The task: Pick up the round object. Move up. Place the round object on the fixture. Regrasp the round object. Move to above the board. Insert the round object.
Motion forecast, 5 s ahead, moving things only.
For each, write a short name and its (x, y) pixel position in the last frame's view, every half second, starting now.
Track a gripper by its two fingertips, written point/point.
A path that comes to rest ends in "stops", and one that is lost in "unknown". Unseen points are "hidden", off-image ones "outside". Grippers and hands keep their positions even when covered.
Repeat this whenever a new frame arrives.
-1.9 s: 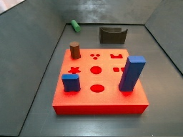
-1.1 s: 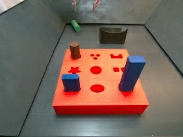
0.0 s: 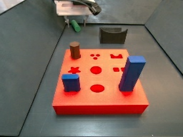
green cylinder: (76, 26) (75, 26) (75, 26) (74, 26) (74, 20) (74, 13) (74, 5) hidden (81, 1) (86, 3) (96, 7)
gripper: (84, 26)/(70, 27) (79, 29)/(73, 29) (78, 29)/(72, 29) (78, 29)/(72, 29) (78, 22)/(72, 22) (78, 16)/(72, 17) (78, 8)/(71, 9) outside (83, 1)/(75, 1) (92, 7)/(83, 7) (102, 11)/(93, 12)

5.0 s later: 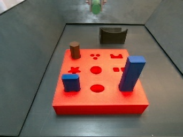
green cylinder: (96, 7) (106, 1) (111, 2) (114, 6) (114, 16) (113, 27) (113, 30) stops
gripper: (102, 11)/(93, 12) (110, 5)/(101, 6) (117, 4)/(108, 4) (122, 4)/(113, 4) (119, 15)/(111, 15) (118, 29)/(111, 29) (118, 32)/(111, 32) (125, 26)/(107, 25) (127, 12)/(108, 12) (132, 1)/outside (131, 1)/outside

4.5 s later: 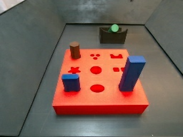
green cylinder: (113, 30) (113, 30) (113, 30) (113, 30) (113, 30) (113, 30) (113, 30) (113, 30) (113, 30) (113, 28) (113, 17)
gripper: (132, 1)/outside (131, 1)/outside (130, 1)/outside outside outside outside (126, 1)/outside (122, 16)/(104, 15) (121, 27)/(104, 26) (116, 31)/(109, 31) (118, 19)/(110, 18)

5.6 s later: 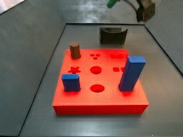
green cylinder: (113, 1) hidden hidden hidden hidden hidden (89, 0) (94, 8) (97, 27) (96, 47) (96, 57)
gripper: (119, 0)/outside outside outside outside outside outside outside outside (106, 24)/(91, 23) (104, 45)/(90, 45) (103, 54)/(90, 53)

